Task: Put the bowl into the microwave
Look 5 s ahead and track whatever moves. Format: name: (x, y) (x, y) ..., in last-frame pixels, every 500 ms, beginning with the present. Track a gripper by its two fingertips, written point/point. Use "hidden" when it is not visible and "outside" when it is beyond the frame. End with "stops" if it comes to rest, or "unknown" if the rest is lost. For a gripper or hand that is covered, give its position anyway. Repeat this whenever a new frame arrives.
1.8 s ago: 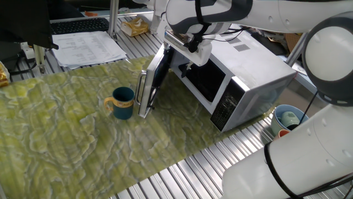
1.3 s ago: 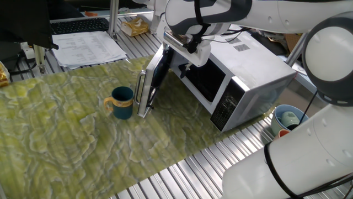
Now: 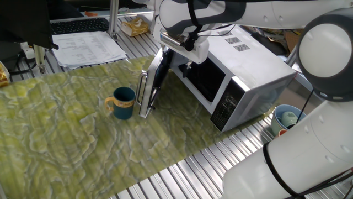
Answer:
gripper: (183, 76)/(165, 65) (183, 75)/(165, 66) (183, 75)/(165, 66) (183, 75)/(165, 66) (183, 75)/(165, 66) (174, 70)/(174, 70) (175, 71)/(175, 71) (177, 74)/(177, 74) (177, 74)/(177, 74) (175, 75)/(175, 75) (172, 79)/(172, 79)

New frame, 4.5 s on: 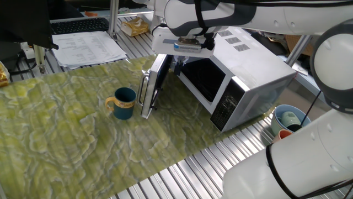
gripper: (176, 74)/(176, 74) (172, 77)/(172, 77) (169, 85)/(169, 85) (162, 87)/(162, 87) (147, 92)/(147, 92) (143, 93)/(143, 93) (131, 87)/(131, 87) (131, 86)/(131, 86) (131, 86)/(131, 86) (121, 87)/(121, 87) (111, 88)/(111, 88)

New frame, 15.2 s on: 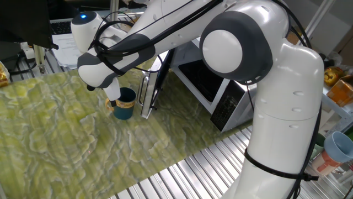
gripper: (114, 103)/(104, 89) (114, 103)/(105, 89) (115, 107)/(103, 94) (114, 108)/(102, 95) stops

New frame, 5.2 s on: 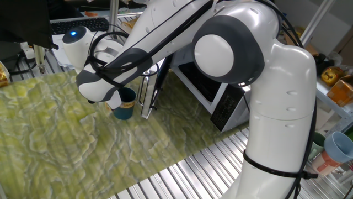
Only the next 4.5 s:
teal mug with yellow handle: (123, 103) (123, 102) (123, 102) (123, 102) (122, 103) (117, 99) (112, 99) (114, 104) (120, 111) (125, 118)
gripper: (115, 110)/(104, 97) (115, 110)/(104, 97) (115, 110)/(104, 97) (109, 103)/(108, 102) (109, 103)/(108, 102) (103, 97)/(102, 95) (97, 94)/(96, 92) (99, 105)/(98, 103) (105, 115)/(104, 113) (110, 118)/(108, 116)

